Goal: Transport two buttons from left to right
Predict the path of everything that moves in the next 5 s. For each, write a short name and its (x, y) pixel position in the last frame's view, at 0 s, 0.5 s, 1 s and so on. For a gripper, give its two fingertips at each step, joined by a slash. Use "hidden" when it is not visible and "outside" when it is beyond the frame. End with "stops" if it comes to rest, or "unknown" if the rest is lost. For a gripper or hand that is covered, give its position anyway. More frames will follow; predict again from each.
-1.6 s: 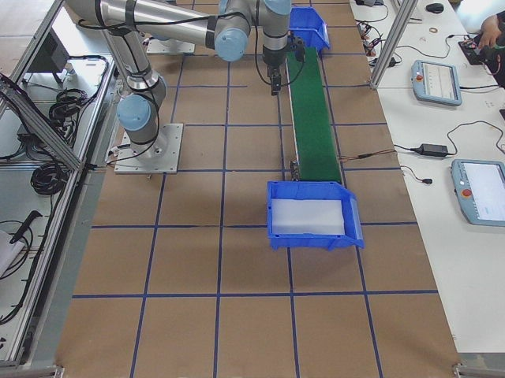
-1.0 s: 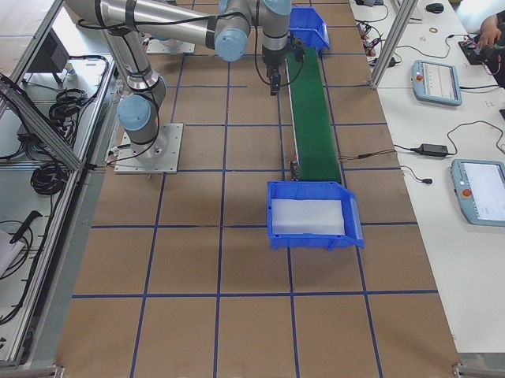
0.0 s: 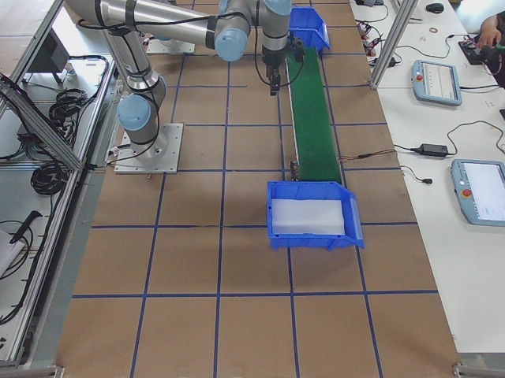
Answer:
robot's left gripper: outside outside outside (285, 2)/(286, 13) (286, 12)/(288, 22) (284, 16)/(286, 26) (282, 20)/(284, 29) (282, 23)/(283, 31) (284, 25)/(285, 28) (286, 12)/(287, 15) (289, 4)/(289, 8)

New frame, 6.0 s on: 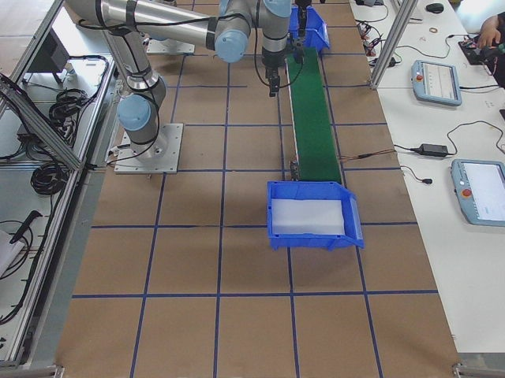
red push button: (301, 37) (303, 42) (305, 46) (305, 47) (305, 48) (305, 50) (305, 51) (305, 53) (305, 55) (305, 57) (306, 60)
robot's left gripper: (303, 36)/(304, 40) (302, 41)/(303, 45) (302, 43)/(303, 47) (302, 41)/(304, 47) (299, 23)/(302, 32) (299, 6)/(300, 15) (304, 10)/(302, 18) (304, 15)/(300, 22) (303, 18)/(298, 26) (302, 23)/(295, 30) (304, 25)/(298, 32)

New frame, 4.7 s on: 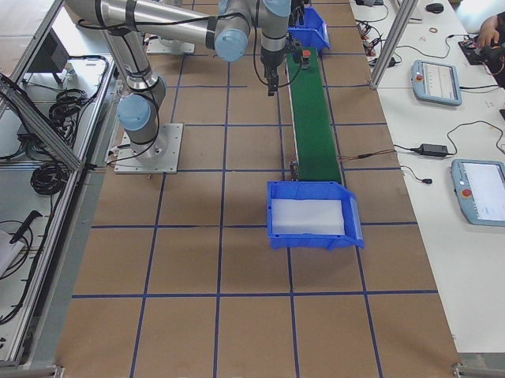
red push button: (305, 58) (306, 61) (306, 63) (306, 65) (306, 67) (307, 69) (307, 71) (307, 74) (307, 76) (307, 79) (308, 82)
robot's left gripper: (302, 24)/(296, 31) (305, 26)/(298, 33) (308, 25)/(302, 32) (306, 27)/(300, 35) (304, 29)/(298, 35) (304, 29)/(300, 33) (300, 26)/(298, 30) (298, 21)/(296, 24) (300, 17)/(299, 20) (298, 25)/(298, 28) (303, 28)/(304, 32)
robot's right gripper: (267, 78)/(270, 95) (262, 78)/(266, 96) (271, 73)/(275, 89) (286, 55)/(292, 70) (291, 50)/(296, 65) (298, 47)/(302, 62) (298, 48)/(302, 63) (300, 53)/(303, 67) (300, 61)/(303, 75) (302, 66)/(306, 79) (305, 68)/(309, 81)

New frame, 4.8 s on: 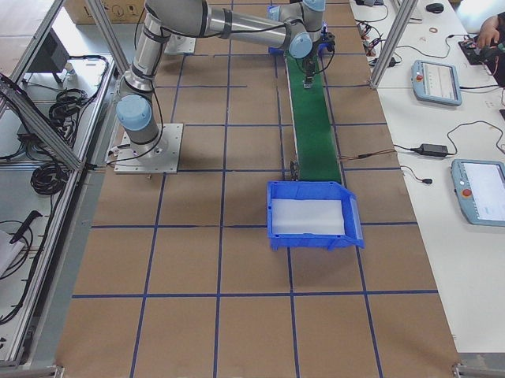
red push button: (308, 81) (308, 83) (309, 84) (310, 84) (311, 99) (313, 115) (312, 136) (305, 165) (298, 195) (292, 219) (292, 219)
robot's left gripper: (301, 26)/(302, 30) (305, 33)/(306, 37) (302, 38)/(303, 42) (301, 41)/(302, 45) (301, 41)/(302, 45) (300, 41)/(302, 46) (301, 42)/(302, 46) (300, 44)/(301, 48) (299, 37)/(302, 46) (288, 12)/(290, 22) outside
robot's right gripper: (304, 67)/(308, 80) (307, 71)/(310, 85) (309, 77)/(311, 87) (311, 78)/(313, 84) (315, 78)/(316, 85) (316, 100)/(318, 108) (311, 147)/(315, 156) (304, 199)/(310, 209) (294, 214)/(298, 223) (293, 215)/(297, 224) (296, 204)/(306, 226)

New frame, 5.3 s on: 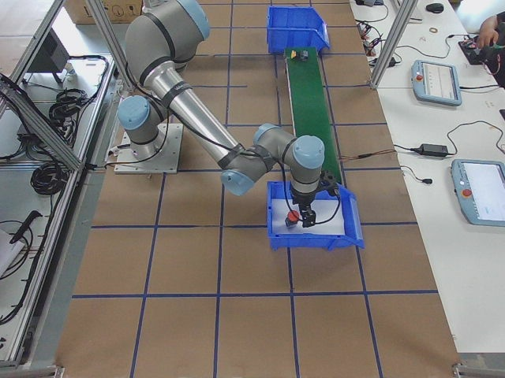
robot's right gripper: (305, 194)/(312, 215) (312, 152)/(318, 172) (306, 106)/(309, 123) (293, 95)/(292, 112) (292, 94)/(290, 110) (291, 95)/(290, 111) (288, 96)/(286, 112) (283, 96)/(279, 111) (281, 96)/(277, 110) (285, 95)/(281, 109) (289, 93)/(285, 107)

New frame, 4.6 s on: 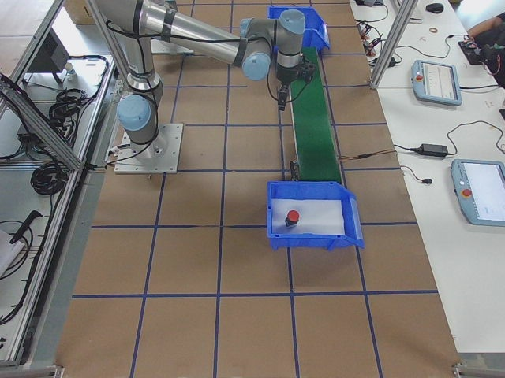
yellow push button: hidden hidden hidden (302, 80) (303, 82) (304, 84) (305, 88) (306, 92) (308, 94) (312, 98) (312, 120)
robot's right gripper: (286, 95)/(282, 109) (289, 92)/(285, 107) (295, 78)/(292, 94) (306, 70)/(303, 85) (313, 67)/(310, 82) (310, 68)/(308, 82) (304, 75)/(304, 89) (302, 80)/(304, 93) (308, 90)/(309, 97) (311, 90)/(313, 97) (309, 125)/(313, 134)

